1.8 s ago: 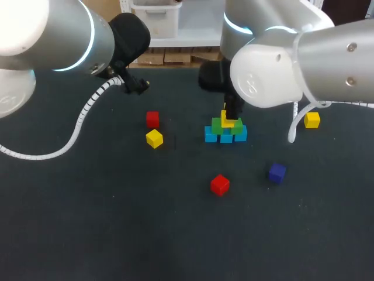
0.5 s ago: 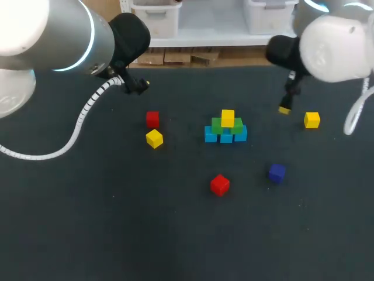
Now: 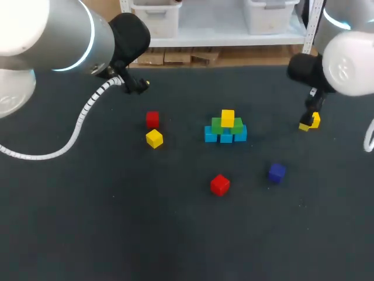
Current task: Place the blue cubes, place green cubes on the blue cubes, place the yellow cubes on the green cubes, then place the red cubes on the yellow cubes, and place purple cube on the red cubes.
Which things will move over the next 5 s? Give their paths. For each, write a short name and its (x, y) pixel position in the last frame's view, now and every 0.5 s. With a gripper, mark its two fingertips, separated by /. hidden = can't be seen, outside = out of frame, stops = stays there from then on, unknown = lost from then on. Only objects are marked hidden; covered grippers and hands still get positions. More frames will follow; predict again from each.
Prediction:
yellow cube: (312, 120) (312, 120) (312, 120) (311, 121) (303, 116) (276, 103) (256, 108) (247, 114) (244, 116) (242, 116) (241, 117)
robot's right gripper: (305, 128)/(315, 107) (328, 128)/(328, 105) (317, 131)/(315, 108) (315, 124)/(314, 114) (306, 119)/(306, 111) (279, 103)/(279, 94) (258, 111)/(257, 102) (252, 116)/(251, 107) (246, 119)/(245, 110) stops

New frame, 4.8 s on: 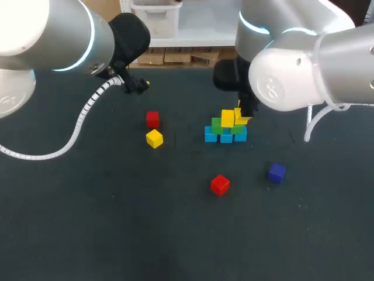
robot's left gripper: (120, 50)/(143, 83) (120, 50)/(143, 83) (120, 50)/(143, 83) (120, 50)/(143, 83) (120, 50)/(143, 83) (120, 50)/(143, 83) (120, 50)/(143, 83) (120, 50)/(143, 83) (120, 51)/(142, 85) (134, 72)/(150, 105) (139, 93)/(159, 120)
robot's right gripper: (244, 118)/(243, 109) (243, 119)/(241, 110) (242, 119)/(240, 110) (244, 125)/(240, 105) (255, 114)/(258, 87) (285, 85)/(299, 62) (306, 76)/(327, 59) (308, 81)/(330, 64) stops

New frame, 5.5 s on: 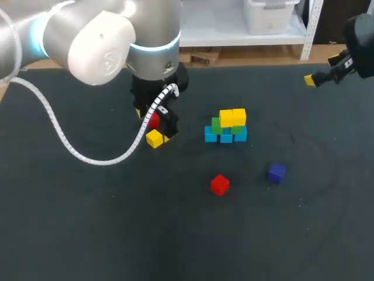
yellow cube: (154, 139) (154, 139) (154, 139) (154, 139) (156, 137) (166, 127) (176, 117) (187, 111) (200, 112) (208, 113) (212, 115)
robot's left gripper: (143, 116)/(166, 138) (147, 125)/(171, 144) (142, 129)/(165, 146) (145, 136)/(159, 146) (143, 134)/(166, 150) (150, 136)/(158, 143) (165, 123)/(172, 131) (182, 103)/(184, 112) (202, 101)/(203, 111) (207, 106)/(207, 115) (212, 108)/(212, 117)

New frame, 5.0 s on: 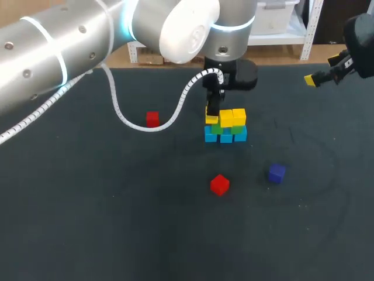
robot's left gripper: (212, 108)/(212, 117) (213, 108)/(213, 117) (214, 109)/(214, 118) (215, 110)/(215, 119) (215, 108)/(215, 122) (211, 90)/(214, 116) (173, 77)/(184, 104) (155, 95)/(175, 118) (139, 107)/(166, 124) (140, 114)/(164, 126) (140, 119)/(161, 128)

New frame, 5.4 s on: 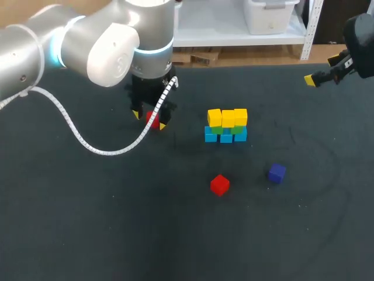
red cube: (153, 119) (153, 119) (155, 119) (165, 112) (181, 101) (198, 94) (214, 102) (221, 105) (222, 107) stops
robot's left gripper: (141, 117)/(160, 126) (145, 117)/(158, 124) (147, 117)/(156, 123) (151, 112)/(158, 119) (166, 87)/(170, 96) (191, 88)/(194, 97) (213, 93)/(214, 102) (217, 101)/(217, 109) (217, 102)/(217, 110) (218, 101)/(218, 110) (217, 96)/(218, 116)

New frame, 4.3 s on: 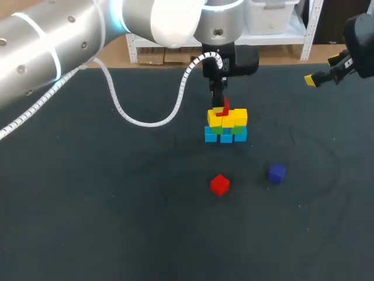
robot's left gripper: (217, 101)/(218, 110) (217, 97)/(218, 115) (217, 100)/(217, 111) (219, 101)/(219, 109) (220, 100)/(220, 110) (215, 84)/(217, 110) (195, 59)/(203, 88) (154, 33)/(174, 66) (82, 40)/(118, 68) (73, 68)/(111, 90) (78, 71)/(116, 92)

